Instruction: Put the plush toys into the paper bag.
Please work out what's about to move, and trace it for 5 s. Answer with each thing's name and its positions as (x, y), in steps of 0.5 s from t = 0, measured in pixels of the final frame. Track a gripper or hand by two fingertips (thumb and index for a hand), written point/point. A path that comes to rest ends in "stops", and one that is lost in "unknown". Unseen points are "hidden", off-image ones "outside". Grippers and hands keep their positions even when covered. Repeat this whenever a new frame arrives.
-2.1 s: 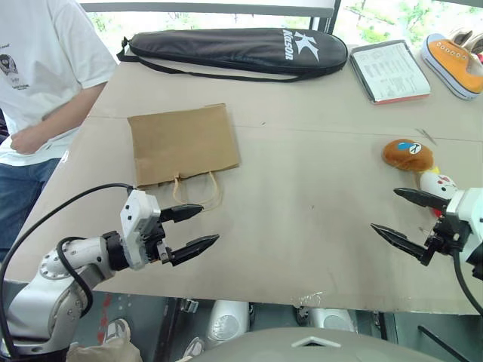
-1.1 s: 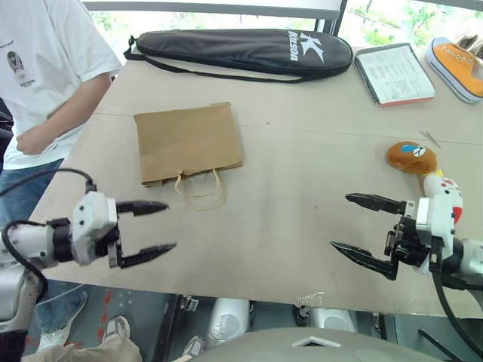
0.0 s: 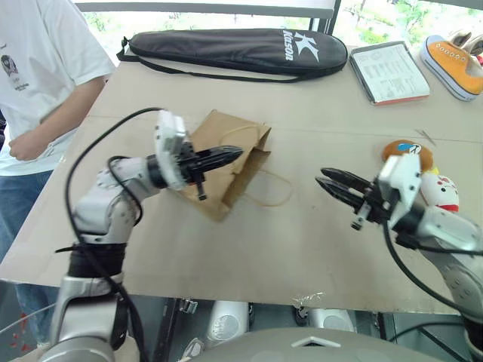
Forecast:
brown paper bag: (219, 164) (236, 170) (239, 173) (236, 174) (235, 169) (239, 167) (247, 169) (256, 172) (275, 166) (312, 157) (344, 152)
brown plush toy: (408, 155) (405, 155) (404, 154) (403, 154) (404, 154) (406, 155) (407, 153) (410, 150) (393, 145) (410, 139) (441, 141)
left gripper: (241, 149)/(243, 152) (269, 138)/(270, 140) (268, 135)/(269, 138) (266, 126)/(267, 128) (263, 105)/(264, 107) (262, 98)/(263, 100) (276, 117)/(277, 119) (300, 127)/(301, 129) (304, 110)/(306, 112) (314, 105)/(315, 107) (327, 108)/(328, 110)
right gripper: (321, 170)/(315, 178) (268, 165)/(266, 169) (247, 174)/(245, 179) (229, 179)/(228, 187) (227, 170)/(224, 185) (257, 157)/(246, 181) (322, 147)/(306, 176) (393, 142)/(384, 162) (394, 141)/(390, 153) (415, 138)/(412, 148) (446, 140)/(443, 151)
human hand on the right: (9, 143)/(14, 154) (5, 146)/(11, 157) (1, 149)/(8, 159) (2, 149)/(8, 159) (2, 141)/(6, 152) (0, 130)/(1, 141) outside outside outside outside outside
human hand on the left: outside outside outside outside outside (66, 84)/(78, 93) (77, 83)/(93, 93) outside outside outside (78, 82)/(94, 91)

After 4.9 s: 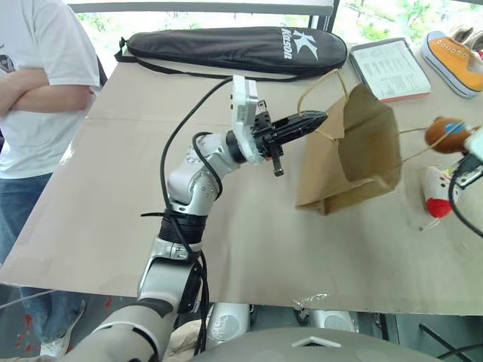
brown paper bag: (348, 152) (327, 152) (285, 152) (300, 165) (289, 163) (286, 163) (283, 162) (273, 162) (277, 165) (279, 165) (275, 159)
brown plush toy: (451, 136) (401, 160) (445, 174) (371, 132) (368, 131) (334, 143) (299, 154) hidden hidden hidden (283, 169)
white and red plush toy: (440, 192) (440, 192) (442, 193) (439, 191) (442, 192) hidden hidden (442, 192) (440, 191) (432, 170) (376, 125)
left gripper: (326, 114)/(328, 116) (330, 85)/(331, 87) (312, 90)/(313, 93) (323, 106)/(324, 108) (315, 111)/(316, 113) (316, 108)/(318, 111) (318, 106)/(319, 108) (314, 109)/(315, 112) (311, 112)/(312, 115) (306, 109)/(308, 111) (285, 105)/(287, 107)
right gripper: (456, 136)/(453, 146) (408, 156)/(402, 167) (454, 173)/(448, 186) (377, 129)/(374, 140) (375, 124)/(373, 137) (338, 134)/(336, 148) (300, 145)/(299, 159) (302, 132)/(296, 166) (382, 148)/(371, 175) (436, 164)/(425, 176) (379, 128)/(374, 132)
human hand on the left: (78, 82)/(94, 91) (78, 82)/(94, 91) (82, 81)/(97, 92) (75, 86)/(89, 102) (75, 81)/(88, 90) (75, 81)/(88, 89) (75, 80)/(89, 88) (77, 79)/(91, 87) (76, 80)/(90, 88) (73, 83)/(87, 91) (72, 83)/(86, 91)

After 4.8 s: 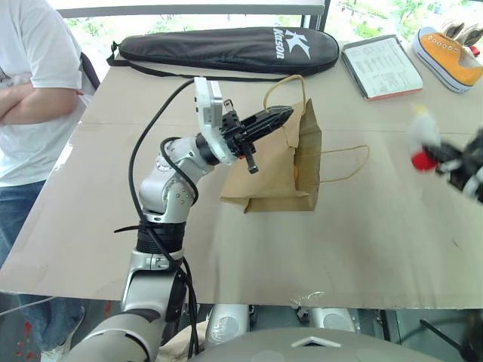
brown paper bag: (275, 161) (273, 158) (247, 163) (240, 164) (237, 163) (239, 159) (269, 137) (299, 123) (316, 126) (325, 130) (323, 128)
brown plush toy: (283, 172) (282, 165) hidden hidden hidden hidden hidden (307, 139) (321, 147) (327, 152) hidden
white and red plush toy: (424, 140) (303, 103) (279, 165) (279, 177) (284, 177) (284, 168) (283, 130) (299, 116) (316, 125) (324, 129) (320, 126)
left gripper: (292, 108)/(294, 110) (275, 100)/(277, 102) (271, 105)/(273, 107) (268, 110)/(269, 111) (265, 114)/(266, 116) (258, 111)/(260, 114) (246, 79)/(248, 81) (252, 64)/(254, 66) (258, 78)/(261, 85) (226, 112)/(234, 131) (268, 136)/(280, 159)
right gripper: (429, 141)/(422, 147) (306, 108)/(303, 110) (279, 164)/(276, 173) (285, 174)/(281, 182) (299, 173)/(295, 178) (311, 151)/(308, 154) (345, 84)/(343, 87) (367, 80)/(360, 87) (356, 113)/(338, 132) (411, 137)/(389, 165) (340, 151)/(332, 162)
human hand on the left: (69, 84)/(84, 93) (76, 80)/(90, 87) (74, 81)/(87, 89) (73, 81)/(86, 90) (72, 81)/(86, 90) (72, 81)/(86, 90) (73, 81)/(86, 89) (73, 79)/(86, 87) (74, 76)/(87, 84) (78, 76)/(91, 84) (51, 63)/(59, 78)

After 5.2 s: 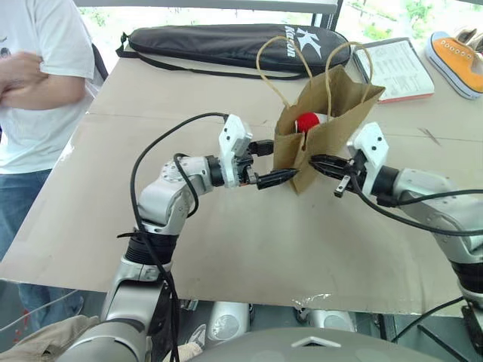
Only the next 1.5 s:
brown paper bag: (322, 127) (325, 118) (334, 127) (315, 153)
white and red plush toy: (318, 124) (323, 115) hidden (314, 152)
left gripper: (285, 146)/(299, 170) (289, 128)/(309, 152) (293, 137)/(295, 139) (270, 150)/(272, 153)
right gripper: (311, 157)/(309, 161) (294, 156)/(292, 160) (309, 178)/(306, 183) (366, 173)/(341, 199)

